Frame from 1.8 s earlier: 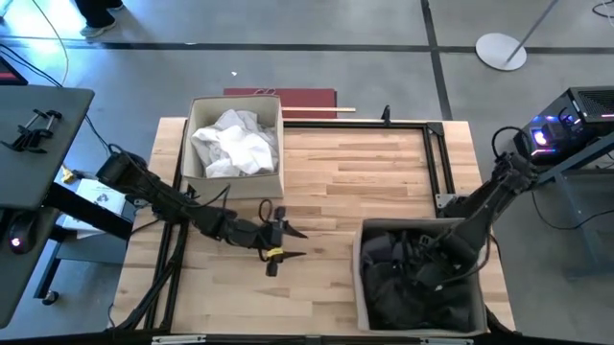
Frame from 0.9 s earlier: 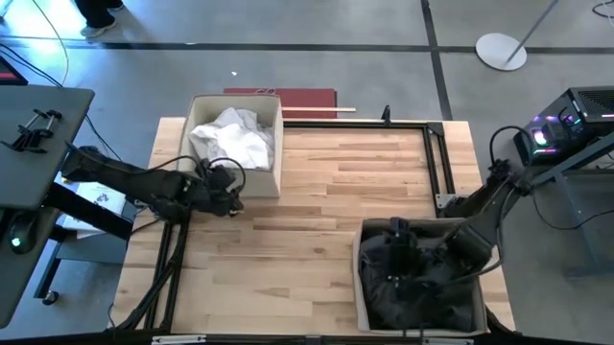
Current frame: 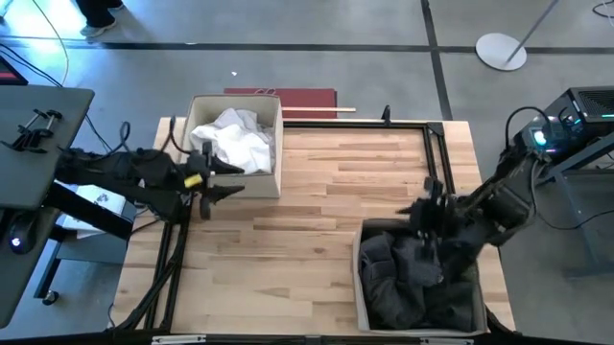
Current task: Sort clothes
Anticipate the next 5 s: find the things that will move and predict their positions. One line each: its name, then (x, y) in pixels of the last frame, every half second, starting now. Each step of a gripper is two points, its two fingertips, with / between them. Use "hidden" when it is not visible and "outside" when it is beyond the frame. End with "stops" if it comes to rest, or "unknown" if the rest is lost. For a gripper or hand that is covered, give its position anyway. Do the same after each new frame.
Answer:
robot's left gripper: (245, 171)/(246, 186) (249, 154)/(250, 167) (251, 150)/(250, 164) (237, 166)/(236, 178) (242, 198)/(241, 204) (243, 196)/(242, 197) (251, 222)/(251, 222) (253, 222)/(253, 222) (256, 206)/(256, 206) (248, 201)/(248, 201) (246, 201)/(246, 201)
robot's right gripper: (396, 224)/(397, 216) (389, 195)/(389, 195) (374, 168)/(374, 168) (377, 186)/(377, 186) (377, 187)/(377, 187) (381, 189)/(381, 189) (381, 192)/(381, 192) (380, 191)/(380, 191) (381, 191)/(381, 191) (387, 190)/(387, 190) (391, 173)/(391, 173)

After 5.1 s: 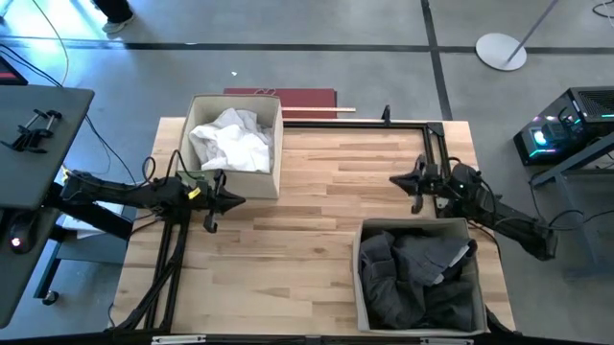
robot's right gripper: (390, 176)/(390, 176) (388, 189)/(388, 189) stops

